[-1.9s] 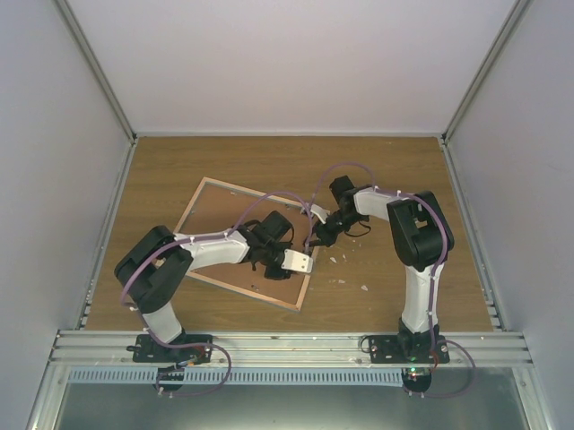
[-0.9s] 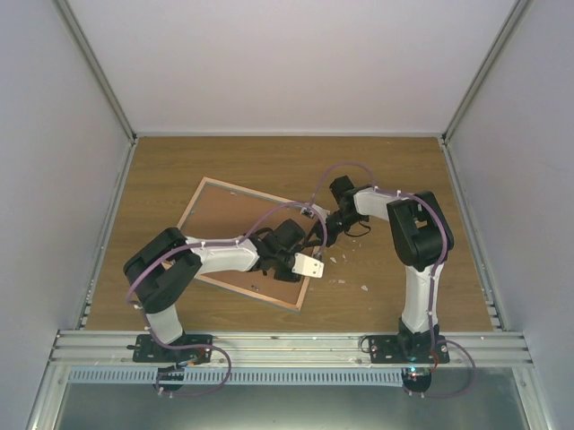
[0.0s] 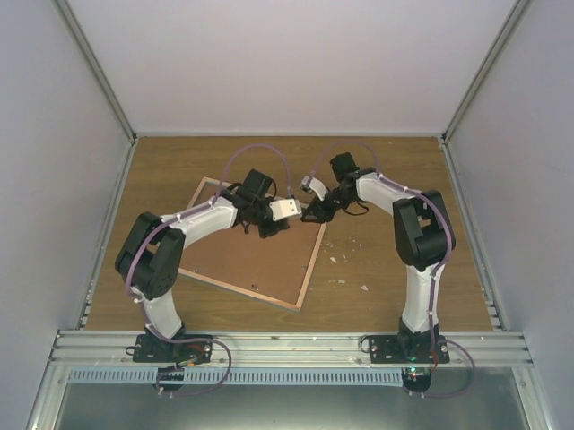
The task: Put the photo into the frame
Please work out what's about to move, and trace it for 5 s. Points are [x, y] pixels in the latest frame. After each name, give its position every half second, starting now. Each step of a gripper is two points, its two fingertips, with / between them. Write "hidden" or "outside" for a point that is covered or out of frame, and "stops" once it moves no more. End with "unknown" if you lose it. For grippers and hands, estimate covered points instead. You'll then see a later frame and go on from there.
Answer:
blue wooden picture frame: [248, 239] [248, 239] [246, 244] [236, 236] [235, 226] [234, 227] [228, 230] stops
robot's left gripper: [287, 223]/[288, 229] [283, 205]/[287, 211] [257, 205]/[262, 211] [249, 189]/[254, 194] [278, 208]/[281, 214] [273, 237]/[277, 245] [262, 230]/[268, 237] [266, 241]/[272, 251] [270, 243]/[278, 253] [267, 240]/[274, 247] [269, 242]/[275, 248]
robot's right gripper: [302, 220]/[306, 214] [304, 206]/[309, 199] [305, 222]/[308, 218] [306, 236]/[309, 232] [302, 261]/[303, 257] [295, 229]/[298, 224] [286, 249]/[288, 247] [289, 237]/[291, 235] [275, 221]/[281, 217] stops

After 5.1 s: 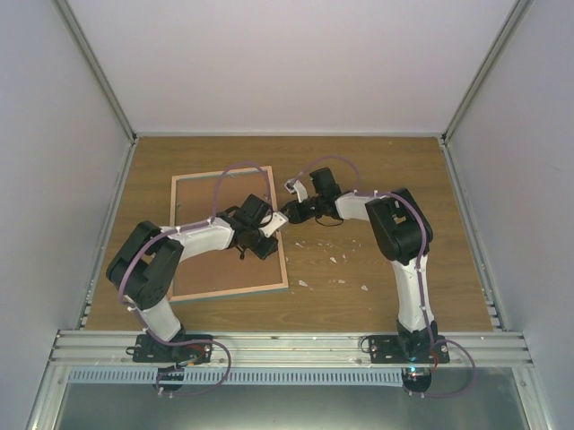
robot's left gripper: [270, 244]/[277, 249] [271, 236]/[274, 238] [271, 248]/[274, 251] [269, 248]/[270, 251] [273, 247]/[274, 249] [275, 250]/[275, 251] [275, 251]/[275, 251] [277, 249]/[278, 250] [279, 248]/[279, 248] [277, 241]/[280, 248] [268, 233]/[271, 247]

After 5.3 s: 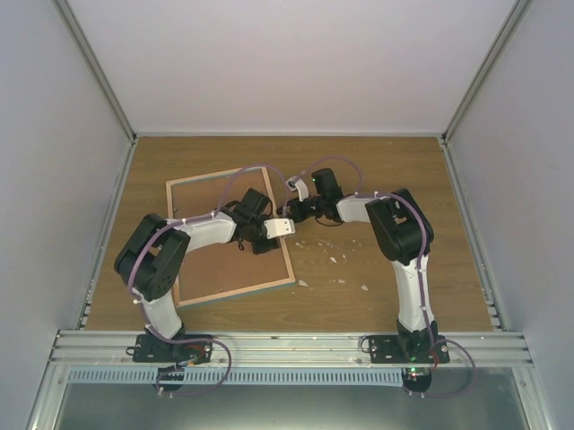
blue wooden picture frame: [226, 232] [227, 232] [227, 232] [233, 233] [268, 236] [293, 232] stops
robot's left gripper: [276, 235]/[279, 246] [254, 211]/[261, 226] [188, 222]/[196, 234] [156, 235]/[164, 240] [204, 236]/[209, 241] [233, 230]/[237, 236] [236, 239]/[240, 243] stops
robot's right gripper: [278, 214]/[278, 214] [282, 217]/[290, 214] [271, 226]/[281, 219] [282, 224]/[289, 219] [320, 234]/[330, 229] [301, 210]/[305, 203] [262, 249]/[263, 248] [258, 253]/[258, 252] [256, 253]/[256, 252] [254, 253]/[254, 253] [250, 255]/[250, 255]

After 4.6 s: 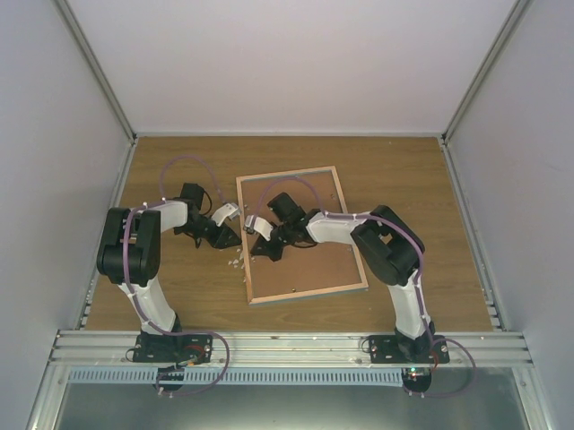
robot's right gripper: [252, 254]/[253, 253] [250, 256]/[250, 255] [250, 257]/[250, 257] [256, 257]/[256, 256] [254, 262]/[254, 262] [252, 263]/[252, 263] [252, 266]/[252, 266] [251, 264]/[251, 264] [250, 265]/[251, 265] [248, 267]/[248, 267] [250, 259]/[250, 253]

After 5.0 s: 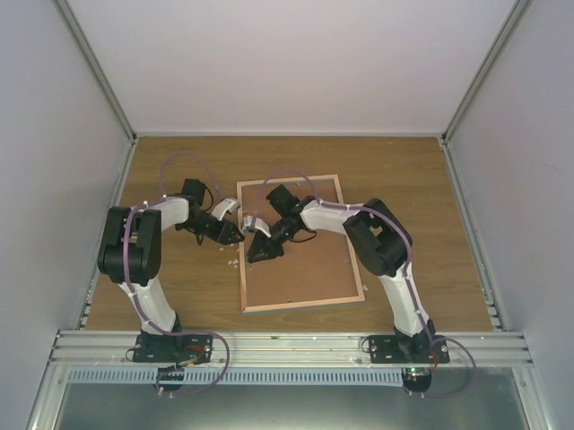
robot's left gripper: [235, 235]/[243, 239] [225, 212]/[235, 221] [228, 208]/[243, 214] [227, 205]/[242, 206] [234, 209]/[248, 209] [238, 210]/[246, 210] [237, 210]/[245, 210] [230, 187]/[254, 202] [261, 236]/[269, 266] [264, 249]/[270, 278] [271, 260]/[274, 287]
robot's right gripper: [249, 261]/[249, 256] [274, 223]/[276, 216] [269, 209]/[273, 204] [248, 201]/[251, 199] [248, 201]/[249, 200] [248, 201]/[249, 200] [249, 200]/[249, 200] [252, 194]/[259, 188] [288, 166]/[302, 152] [293, 185]/[305, 170] [298, 180]/[303, 173]

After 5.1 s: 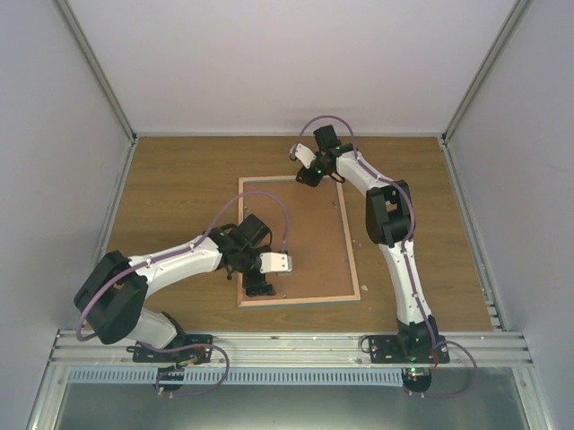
blue wooden picture frame: [294, 237] [294, 237] [296, 230] [297, 212] [295, 194] [295, 187] [297, 186] [293, 193] [287, 206] [290, 214] [296, 211]
robot's left gripper: [273, 267]/[274, 294] [265, 288]/[264, 311] [266, 297]/[266, 299] [278, 259]/[279, 262] [278, 235]/[279, 239] [278, 224]/[279, 228] [209, 173]/[230, 210] [216, 195]/[227, 227] [225, 197]/[231, 221] [239, 205]/[240, 213] [242, 205]/[243, 209]
robot's right gripper: [298, 180]/[303, 173] [300, 175]/[312, 159] [326, 203]/[336, 184] [330, 250]/[335, 221] [326, 252]/[328, 221] [325, 222]/[325, 214] [325, 202]/[326, 193] [322, 198]/[323, 187] [315, 205]/[316, 194] [320, 202]/[321, 190] [352, 117]/[379, 85]

